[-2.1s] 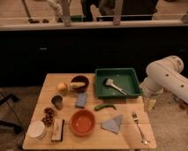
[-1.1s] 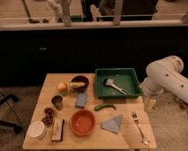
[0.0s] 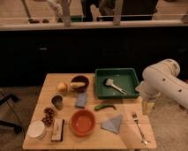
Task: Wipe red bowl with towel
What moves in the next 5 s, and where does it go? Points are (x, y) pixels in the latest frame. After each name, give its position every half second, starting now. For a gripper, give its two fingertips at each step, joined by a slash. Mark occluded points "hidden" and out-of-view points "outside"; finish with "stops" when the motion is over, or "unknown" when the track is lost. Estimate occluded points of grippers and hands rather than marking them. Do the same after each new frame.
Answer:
robot's right gripper: (143, 114)/(135, 92) (140, 116)/(130, 94) (137, 118)/(127, 96) (135, 120)/(125, 98) (134, 122)/(123, 100) (130, 123)/(120, 102) (128, 126)/(117, 105) (126, 128)/(116, 107) (126, 129)/(115, 108) (125, 131)/(114, 110) (124, 132)/(114, 111)

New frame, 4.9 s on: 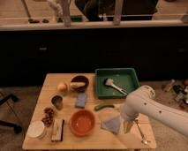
robot's right gripper: (124, 132)/(114, 111) (123, 134)/(113, 113) (121, 136)/(111, 115) (122, 137)/(111, 116) (121, 138)/(111, 117) (121, 139)/(112, 117) (121, 139)/(112, 118) (121, 140)/(112, 119) (121, 140)/(112, 119) (120, 139)/(111, 118) (120, 139)/(110, 119)

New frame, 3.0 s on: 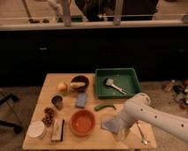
gray triangular towel: (113, 125) (113, 124) (112, 124) (112, 124) (111, 124) (111, 124) (110, 124) (110, 124) (109, 124) stops
robot's right gripper: (121, 139)/(112, 118) (121, 140)/(112, 119) (121, 140)/(112, 119) (120, 139)/(111, 118) (120, 139)/(110, 119) (119, 138)/(111, 120) (118, 135)/(113, 124) (116, 130)/(115, 127) (117, 128)/(116, 126) (117, 126)/(116, 123) (115, 124)/(114, 122)

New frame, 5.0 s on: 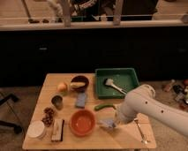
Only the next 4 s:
gray triangular towel: (108, 123) (104, 124) (101, 125) (97, 125) (93, 126) (90, 126) (86, 127) (83, 127) (79, 128)
robot's right gripper: (115, 124)/(114, 122) (111, 124)/(110, 121) (106, 123)/(104, 121) (99, 125)/(98, 123) (94, 126)/(93, 124) (89, 126)/(88, 124) (89, 125)/(87, 123) (87, 126)/(86, 124) (84, 129)/(83, 127)

